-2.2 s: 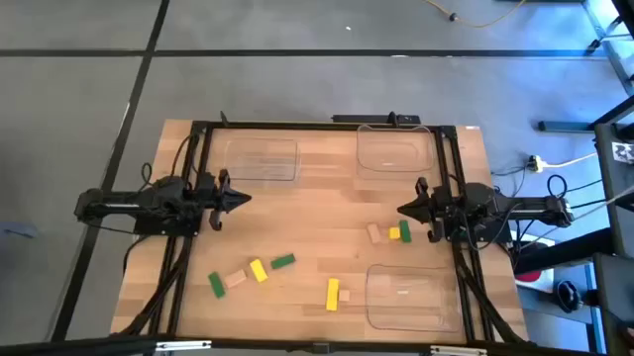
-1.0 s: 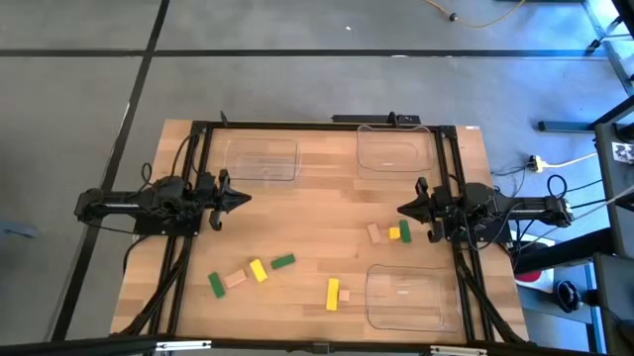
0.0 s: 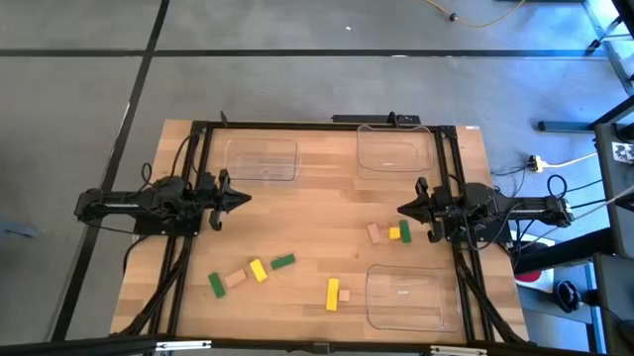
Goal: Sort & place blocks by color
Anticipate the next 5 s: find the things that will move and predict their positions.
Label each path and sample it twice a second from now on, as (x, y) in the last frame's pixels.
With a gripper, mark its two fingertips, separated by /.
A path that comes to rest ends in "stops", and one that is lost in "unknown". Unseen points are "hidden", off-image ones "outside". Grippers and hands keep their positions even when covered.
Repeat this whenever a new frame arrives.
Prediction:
robot's left gripper: (251, 199)/(251, 199) (251, 199)/(251, 199) (251, 199)/(251, 199) (251, 199)/(251, 199) (244, 182)/(244, 182) (250, 187)/(249, 194) (259, 199)/(256, 210) (236, 237)/(239, 248) (230, 263)/(238, 278) (235, 266)/(241, 283) (234, 267)/(240, 283)

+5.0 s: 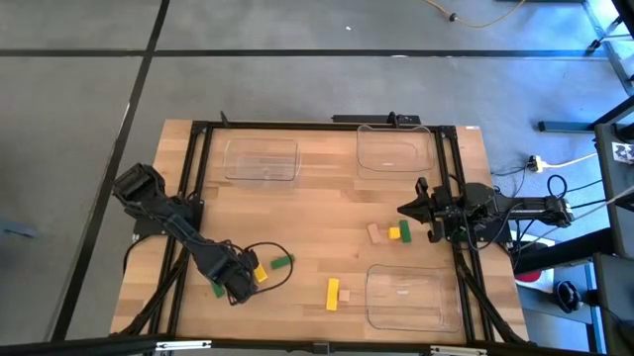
plain wooden block: hidden hidden hidden (264, 189) (276, 172) (277, 172) (275, 158) (272, 139) hidden hidden hidden
robot's left gripper: (234, 267)/(240, 283) (233, 269)/(237, 280) (234, 256)/(236, 263) (270, 187)/(271, 194) (283, 162)/(283, 168) (282, 166)/(283, 172) (281, 151)/(283, 157) (266, 145)/(271, 148) (265, 156)/(272, 157) (264, 165)/(271, 166) (259, 172)/(266, 172)

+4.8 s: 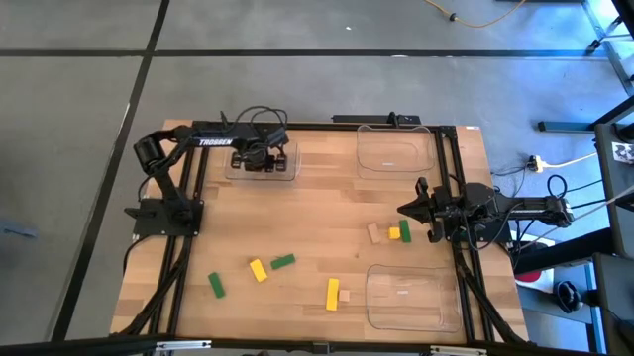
robot's left gripper: (260, 171)/(266, 172) (258, 171)/(267, 172) (256, 169)/(268, 170) (259, 148)/(271, 147) (258, 123)/(268, 124) (280, 141)/(287, 150) (283, 197)/(281, 215) (268, 192)/(261, 209) (268, 190)/(261, 206) (269, 190)/(261, 206) (270, 183)/(263, 199)
robot's right gripper: (398, 211)/(398, 209) (398, 211)/(398, 210) (398, 211)/(398, 209) (398, 211)/(398, 209) (398, 211)/(398, 209) (398, 211)/(398, 209) (398, 211)/(398, 210) (398, 211)/(398, 209) (398, 211)/(398, 209) (399, 209)/(399, 207) (440, 179)/(439, 177)

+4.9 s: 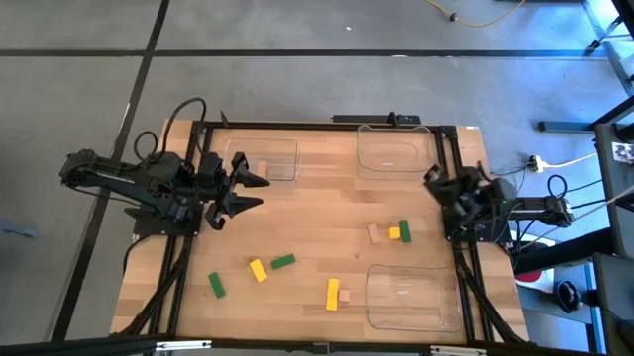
plain wooden block: (373, 233) (373, 233) (373, 233) (373, 233) (373, 233) (373, 233) hidden hidden hidden hidden (346, 208)
robot's left gripper: (269, 184)/(263, 200) (270, 180)/(265, 196) (273, 175)/(268, 190) (273, 175)/(268, 190) (273, 175)/(268, 190) (274, 173)/(269, 188) (274, 173)/(269, 188) (274, 173)/(269, 188) (274, 173)/(269, 188) (274, 173)/(269, 188) (280, 174)/(278, 187)
robot's right gripper: (427, 184)/(426, 183) (432, 176)/(432, 174) (404, 181)/(404, 179) (386, 204)/(386, 204) (390, 228)/(391, 227) (385, 231)/(388, 228) (369, 235)/(380, 230) (370, 238)/(381, 233) (369, 245)/(380, 239) (373, 240)/(379, 236) (338, 212)/(341, 205)

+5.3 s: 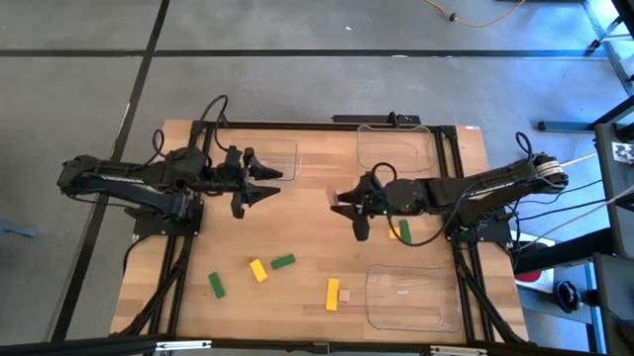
plain wooden block: (332, 198) (325, 196) (323, 196) (322, 197) (310, 191) (268, 173) (260, 175) (266, 149) hidden hidden hidden
robot's left gripper: (283, 175)/(281, 189) (309, 184)/(308, 197) (330, 188)/(328, 202) (330, 192)/(329, 203) (318, 187)/(317, 195) (267, 167)/(267, 175) (265, 171)/(265, 178) (269, 145)/(272, 150) (277, 157)/(282, 159) (274, 169)/(280, 170) (268, 172)/(274, 173)
robot's right gripper: (331, 208)/(334, 200) (323, 205)/(325, 197) (323, 210)/(324, 201) (323, 210)/(324, 201) (336, 210)/(338, 196) (372, 199)/(377, 188) (371, 207)/(370, 192) stops

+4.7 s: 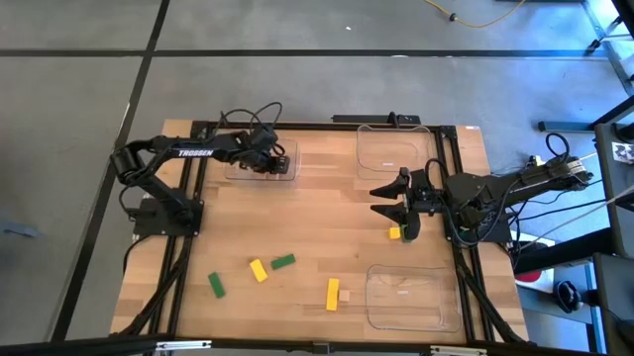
robot's left gripper: (275, 170)/(281, 170) (267, 171)/(273, 171) (265, 169)/(273, 171) (272, 153)/(281, 155) (274, 139)/(279, 145) (272, 169)/(272, 182) (273, 171)/(272, 185) (272, 169)/(272, 182) (270, 162)/(272, 175) stops
robot's right gripper: (371, 207)/(370, 193) (371, 207)/(370, 193) (371, 206)/(370, 192) (371, 206)/(370, 192) (371, 206)/(370, 192) (371, 205)/(370, 192) (371, 205)/(370, 191) (349, 247)/(347, 231) (336, 292)/(338, 275) (336, 309)/(338, 293) (340, 307)/(342, 291)

